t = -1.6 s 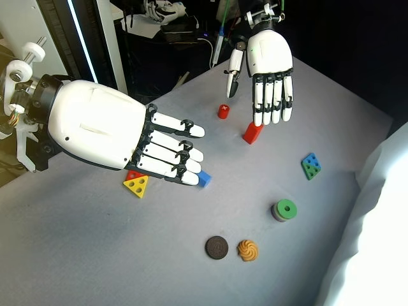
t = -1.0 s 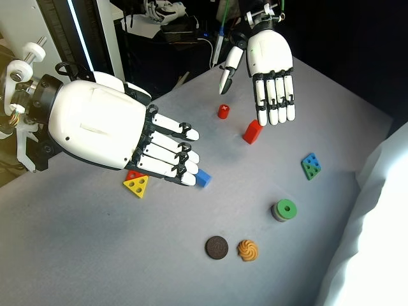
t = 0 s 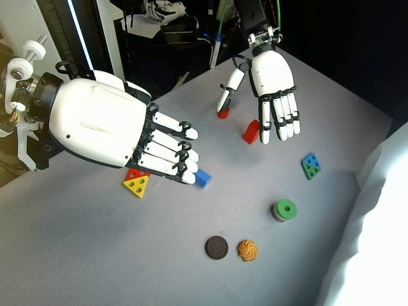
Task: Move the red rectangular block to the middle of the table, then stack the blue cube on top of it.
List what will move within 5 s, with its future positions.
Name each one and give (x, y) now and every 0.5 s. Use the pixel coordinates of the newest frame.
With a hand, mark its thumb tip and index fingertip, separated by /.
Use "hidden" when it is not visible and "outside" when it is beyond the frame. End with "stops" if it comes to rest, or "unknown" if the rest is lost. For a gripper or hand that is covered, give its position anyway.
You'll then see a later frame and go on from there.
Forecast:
red rectangular block: (253, 131) (253, 131) (253, 131) (253, 131) (253, 131) (252, 131) (251, 132) (252, 131) (253, 129) (250, 132) (240, 137)
left robot hand: (150, 99)/(197, 135) (153, 97)/(197, 130) (157, 95)/(198, 125) (159, 93)/(198, 121) (160, 91)/(198, 121) (156, 96)/(194, 128) (147, 105)/(189, 143) stops
right robot hand: (219, 112)/(265, 143) (226, 116)/(266, 145) (233, 121)/(268, 146) (238, 125)/(268, 148) (237, 128)/(264, 149) (238, 130)/(260, 151) (242, 132)/(259, 150) (245, 130)/(258, 146) (247, 128)/(257, 141) (244, 130)/(255, 144) (234, 134)/(246, 150)

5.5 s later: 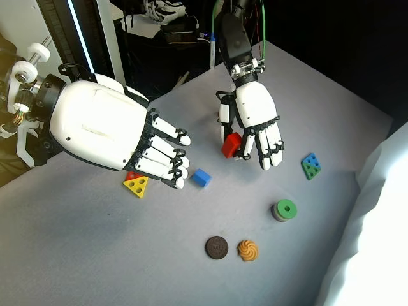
left robot hand: (148, 103)/(189, 142) (148, 103)/(189, 142) (149, 103)/(189, 142) (149, 103)/(189, 142) (149, 103)/(189, 142) (149, 103)/(190, 142) (152, 128)/(191, 164) (165, 154)/(206, 190) (172, 162)/(220, 198) (179, 166)/(225, 198) (199, 169)/(232, 190)
right robot hand: (225, 142)/(236, 157) (223, 143)/(233, 158) (220, 144)/(231, 159) (220, 144)/(231, 159) (218, 146)/(234, 163) (215, 145)/(240, 167) (216, 137)/(251, 161) (220, 127)/(270, 153) (237, 120)/(292, 143) (250, 120)/(304, 137) (254, 119)/(307, 134)

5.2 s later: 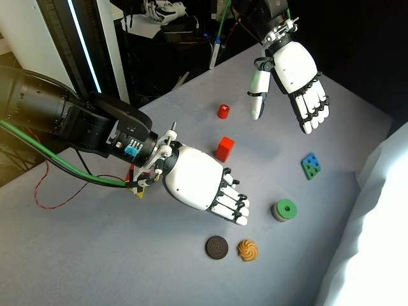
left robot hand: (207, 170)/(235, 186) (204, 173)/(226, 187) (204, 174)/(222, 185) (217, 163)/(236, 175) (238, 135)/(258, 140) (238, 128)/(258, 133) (234, 126)/(251, 134) (230, 129)/(248, 137) (229, 131)/(248, 139) (229, 129)/(253, 136) (233, 127)/(267, 139)

